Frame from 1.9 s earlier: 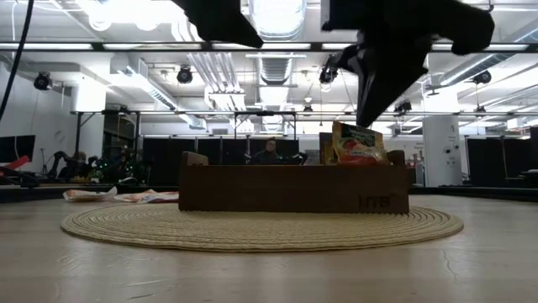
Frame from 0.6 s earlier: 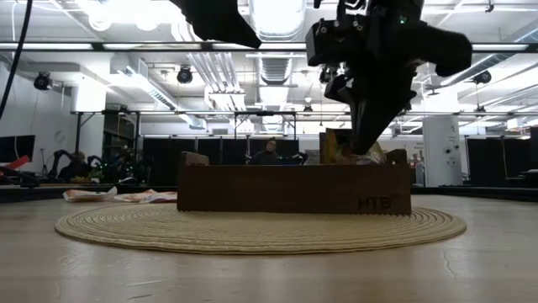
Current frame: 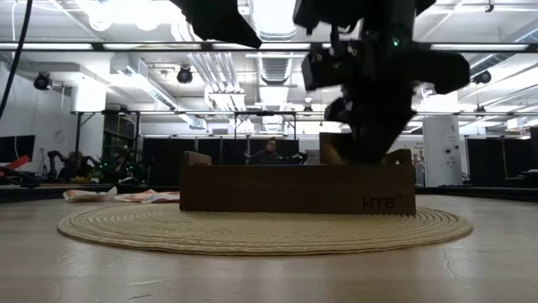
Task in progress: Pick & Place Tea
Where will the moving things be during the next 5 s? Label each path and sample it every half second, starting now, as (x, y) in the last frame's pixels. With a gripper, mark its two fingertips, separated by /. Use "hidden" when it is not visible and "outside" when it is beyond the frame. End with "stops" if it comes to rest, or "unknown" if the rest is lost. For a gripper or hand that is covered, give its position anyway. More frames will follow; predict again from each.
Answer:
robot's left gripper: (252, 33)/(259, 42) (253, 33)/(259, 42) (253, 33)/(260, 42) (253, 33)/(260, 42) (254, 33)/(261, 41) (255, 33)/(261, 41) (255, 33)/(261, 41) (255, 33)/(261, 41) (255, 33)/(261, 42) (255, 37)/(261, 47) (256, 59)/(262, 69)
robot's right gripper: (365, 172)/(365, 172) (368, 156)/(368, 156) (375, 163)/(375, 163) (367, 156)/(367, 156) (370, 174)/(370, 174) (350, 125)/(350, 125) (359, 138)/(359, 138) (343, 108)/(343, 108) (349, 72)/(350, 72) (344, 104)/(344, 104) (337, 109)/(337, 109)

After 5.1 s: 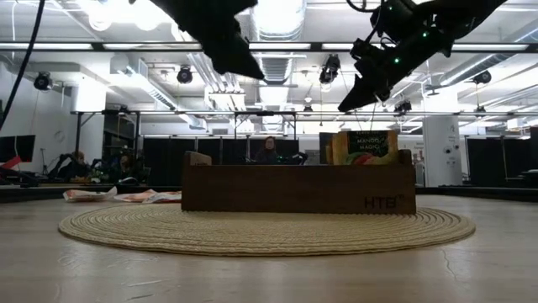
robot's right gripper: (338, 110)/(339, 111) (336, 111)/(343, 113) (335, 171)/(341, 170) (335, 205)/(341, 205) (345, 182)/(345, 182) (344, 169)/(344, 169) (345, 172)/(346, 172) (342, 173)/(344, 172) (338, 183)/(341, 181) (337, 183)/(340, 181) (333, 181)/(347, 183)

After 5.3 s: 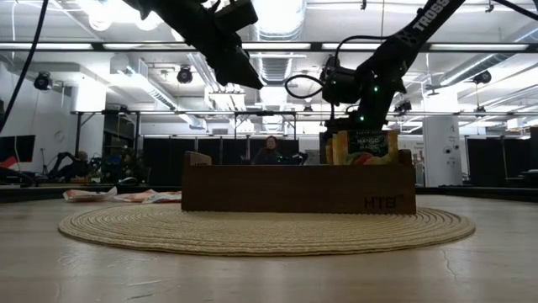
yellow mango tea packet: hidden hidden hidden (316, 163) (318, 111) (320, 59) (325, 28) (327, 13) (323, 17) (305, 59) (301, 66)
robot's left gripper: (254, 73)/(259, 83) (254, 73)/(259, 83) (254, 73)/(259, 83) (254, 72)/(260, 82) (260, 62)/(268, 69) (291, 27)/(296, 23) (300, 6)/outside outside outside (305, 38)/(305, 38) (299, 48)/(299, 48)
robot's right gripper: (338, 183)/(353, 183) (340, 194)/(355, 194) (342, 210)/(351, 207) (330, 174)/(330, 174) (292, 103)/(292, 103) (307, 80)/(307, 80) (310, 40)/(310, 40) (311, 35)/(311, 35) (308, 23)/(308, 26) (322, 52)/(319, 58) (317, 39)/(316, 49)

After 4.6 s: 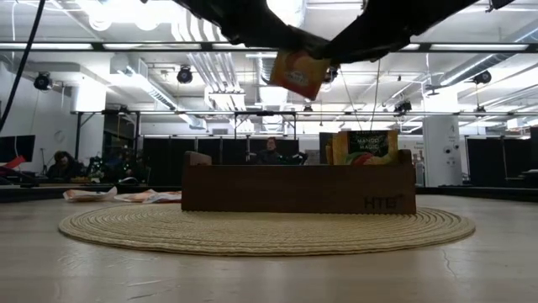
yellow mango tea packet: (301, 67) (302, 66) (302, 65) (306, 59) (306, 59) (306, 59) (334, 78) (356, 109) (359, 118) (365, 138) (367, 146)
robot's right gripper: (324, 54)/(321, 61) (316, 35)/(314, 46) (315, 38)/(315, 46) (315, 41)/(315, 45) (315, 43)/(315, 43) (315, 43)/(315, 43) (346, 62)/(346, 63) (363, 92)/(363, 92) (365, 102)/(365, 102) (370, 105)/(367, 107) (361, 80)/(355, 87)

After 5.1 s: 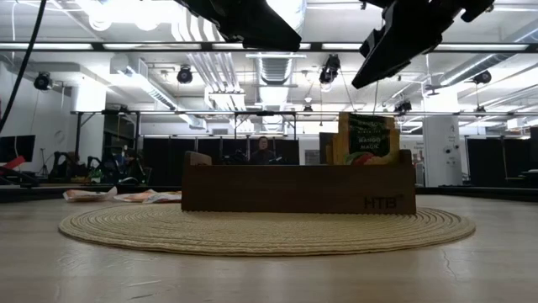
yellow mango tea packet: (367, 146) (367, 151) (366, 152) (365, 153) (365, 154) (365, 155) (356, 140) (359, 144) (367, 150) stops
robot's right gripper: (362, 80)/(357, 85) (371, 125)/(371, 125) (360, 115)/(360, 115) (395, 132)/(394, 132) (368, 133)/(368, 133) (362, 122)/(362, 122) (365, 117)/(365, 117) (378, 119)/(378, 119) (378, 128)/(377, 128) (381, 116)/(371, 122) (374, 139)/(366, 140)

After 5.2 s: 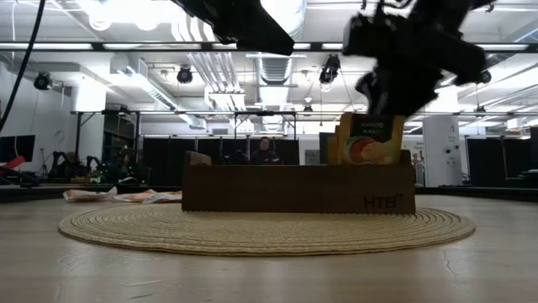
yellow mango tea packet: (370, 149) (370, 149) (370, 149) (370, 149) (371, 149) (372, 149) (372, 149) (365, 153) (360, 155) (360, 156) (360, 163)
robot's right gripper: (369, 140)/(363, 140) (359, 108)/(357, 109) (358, 113)/(358, 113) (366, 129)/(366, 129) (361, 136)/(361, 136) (353, 114)/(353, 114) (370, 110)/(370, 110) (379, 118)/(379, 118) (365, 154)/(365, 154) (358, 150)/(358, 150) (367, 178)/(367, 178)

